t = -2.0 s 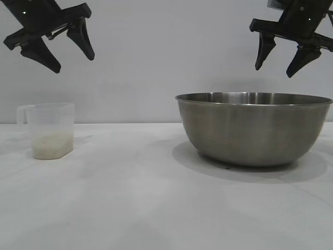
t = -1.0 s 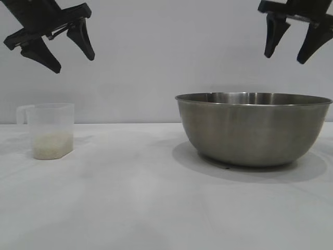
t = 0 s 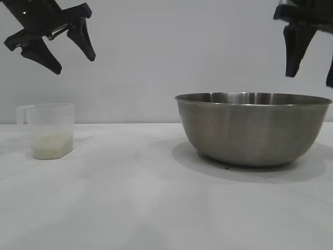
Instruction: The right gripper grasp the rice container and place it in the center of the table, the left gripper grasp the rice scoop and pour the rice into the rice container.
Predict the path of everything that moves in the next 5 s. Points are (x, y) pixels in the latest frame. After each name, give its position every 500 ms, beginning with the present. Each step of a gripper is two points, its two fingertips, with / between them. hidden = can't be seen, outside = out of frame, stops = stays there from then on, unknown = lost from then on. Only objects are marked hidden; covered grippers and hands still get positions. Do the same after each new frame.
stainless steel bowl: (253, 128) (245, 128) (212, 130) (171, 136) stops
left gripper: (59, 72)/(93, 59) (59, 72)/(93, 59) (59, 72)/(93, 59) (59, 72)/(93, 59) (59, 73)/(93, 60) (58, 74)/(93, 61) (58, 74)/(93, 61) (58, 74)/(93, 61) (57, 75)/(90, 64) stops
right gripper: (290, 76)/(330, 86) (296, 108)/(314, 107) (274, 108)/(279, 108) (235, 108)/(244, 109) (265, 75)/(282, 78) (311, 33)/(331, 39) outside outside outside outside outside

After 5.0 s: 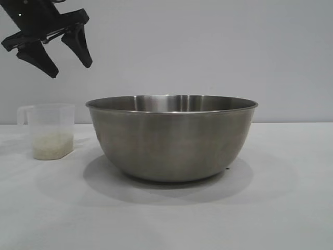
left gripper: (55, 76)/(89, 66) (54, 75)/(87, 62) (3, 25)/(43, 15) outside outside outside outside outside outside outside (19, 115)/(13, 102)

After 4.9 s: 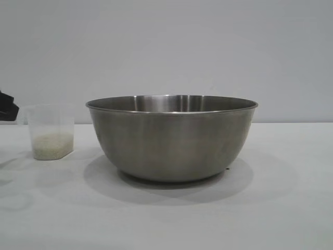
clear plastic measuring cup: (50, 131) (50, 131) (55, 131) (70, 120) (95, 66) (117, 43) (147, 43) (156, 48) (154, 49) (150, 47) (149, 46)
left gripper: (17, 114)/(12, 102) (27, 118)/(14, 105) (41, 117)/(28, 107) (58, 108)/(50, 100) (73, 59)/(84, 46) (113, 21)/(107, 11) (143, 12)/(153, 6) (155, 16)/(168, 9) (158, 19)/(172, 11) stops

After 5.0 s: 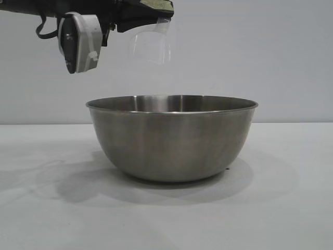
clear plastic measuring cup: (149, 46) (156, 48) (145, 28) (105, 14) (87, 62) (75, 89) (63, 117) (54, 129) (53, 131) (56, 130) (56, 130)
left gripper: (158, 20)/(173, 12) (159, 18)/(173, 9) (130, 3)/(140, 1) (103, 7)/(99, 0) (95, 50)/(87, 45) (82, 79)/(73, 75) (66, 103)/(55, 99) (55, 112)/(40, 108) (51, 127)/(28, 120) (35, 128)/(15, 116) (21, 99)/(13, 80)

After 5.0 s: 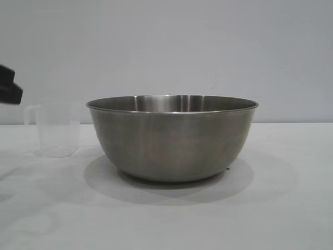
left gripper: (20, 97)/(12, 77) (22, 92)/(0, 90) (31, 109)/(0, 113) outside outside outside outside outside outside outside outside

